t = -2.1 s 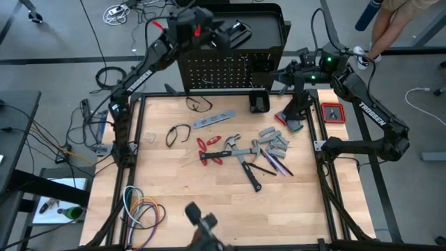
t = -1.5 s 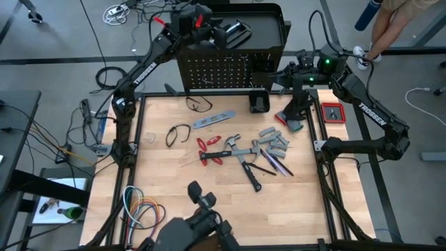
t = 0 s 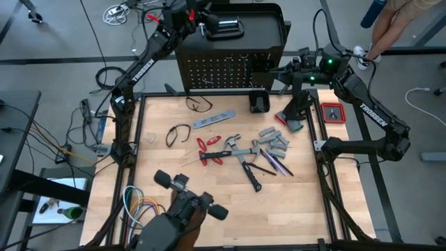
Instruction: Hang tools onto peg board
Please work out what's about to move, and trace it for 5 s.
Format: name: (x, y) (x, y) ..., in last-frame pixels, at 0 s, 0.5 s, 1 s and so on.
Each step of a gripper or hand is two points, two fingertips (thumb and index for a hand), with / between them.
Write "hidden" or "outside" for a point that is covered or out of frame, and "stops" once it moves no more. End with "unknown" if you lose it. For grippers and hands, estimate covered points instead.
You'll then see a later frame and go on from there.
black C-clamp: (224, 29) (223, 29) (225, 33) (227, 38) (228, 39) (228, 39) (230, 40) (232, 39) (236, 41) (240, 43) (241, 38)
hand on the left: (202, 211)/(176, 190) (192, 201)/(174, 173) (192, 205)/(180, 178) (198, 221)/(187, 189) (193, 220)/(176, 189) (188, 209)/(171, 180) (203, 208)/(192, 178) (213, 208)/(207, 178) (217, 212)/(214, 181) (222, 216)/(221, 185) (217, 217)/(214, 184)
robot's left gripper: outside/(209, 4) outside outside/(205, 0) (206, 4)/(212, 8) outside outside/(189, 1) (208, 2)/(213, 6) (212, 2)/(217, 5) (221, 2)/(226, 6) (226, 8)/(231, 12) outside/(226, 2)
robot's right gripper: (269, 73)/(269, 71) (269, 73)/(270, 70) (269, 76)/(269, 74) (269, 76)/(269, 73) (269, 75)/(269, 72) (268, 76)/(268, 74) (261, 55)/(262, 52) (247, 47)/(248, 42) (250, 41)/(256, 29) (252, 42)/(258, 29) (252, 36)/(255, 32)

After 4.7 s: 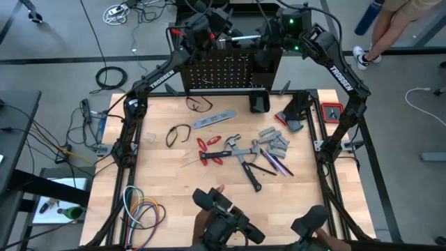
black C-clamp: (240, 43) (242, 34) (254, 53) (260, 102) (245, 123) (233, 127) (223, 129) (213, 131) stops
red T-handle hex key: (215, 142) (215, 142) (215, 142) (215, 142) (215, 142) (215, 147) (216, 153) (217, 158) stops
hand on the left: (223, 216)/(223, 185) (213, 218)/(208, 183) (210, 229)/(193, 225) outside outside outside outside outside outside outside outside
robot's left gripper: (228, 7)/(232, 10) outside outside (215, 20)/(218, 24) (223, 56)/(224, 60) (215, 68)/(216, 71) (201, 73)/(202, 76) (206, 66)/(207, 68) (222, 66)/(223, 69) (236, 86)/(237, 88) (246, 112)/(246, 113)
robot's right gripper: (252, 40)/(256, 30) (252, 32)/(255, 27) (266, 41)/(268, 36) (271, 103)/(271, 100) (251, 122)/(252, 120) (236, 125)/(239, 123) (224, 127)/(227, 126) (238, 122)/(244, 120) (260, 110)/(262, 105) (281, 115)/(282, 112) (293, 117)/(292, 115)

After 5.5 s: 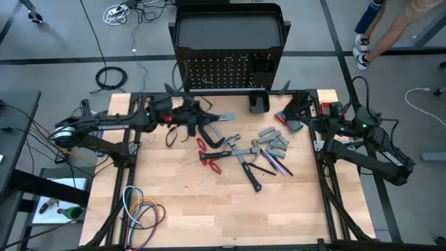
robot's left gripper: (220, 117)/(220, 117) (206, 125)/(206, 125) (192, 140)/(192, 140) (189, 143)/(189, 143) (189, 142)/(189, 142) (187, 136)/(188, 136) (184, 132)/(184, 132) (183, 134)/(183, 134) (180, 140)/(180, 140) (176, 136)/(176, 136) (173, 133)/(173, 133)
robot's right gripper: (300, 120)/(299, 119) (299, 127)/(298, 123) (299, 123)/(299, 119) (299, 123)/(299, 119) (293, 126)/(294, 123) (291, 127)/(292, 124) (281, 137)/(282, 134) (277, 132)/(278, 128) stops

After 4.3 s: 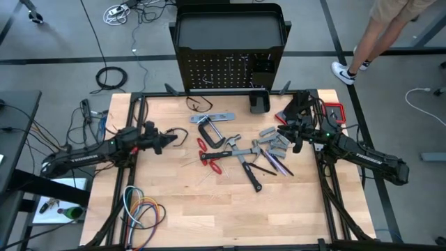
robot's left gripper: (178, 138)/(178, 138) (174, 133)/(174, 133) (173, 138)/(173, 138) (172, 146)/(172, 146) stops
robot's right gripper: (277, 130)/(277, 127) (277, 130)/(277, 127) (277, 133)/(277, 129) (279, 146)/(278, 142) (281, 153)/(279, 149) stops

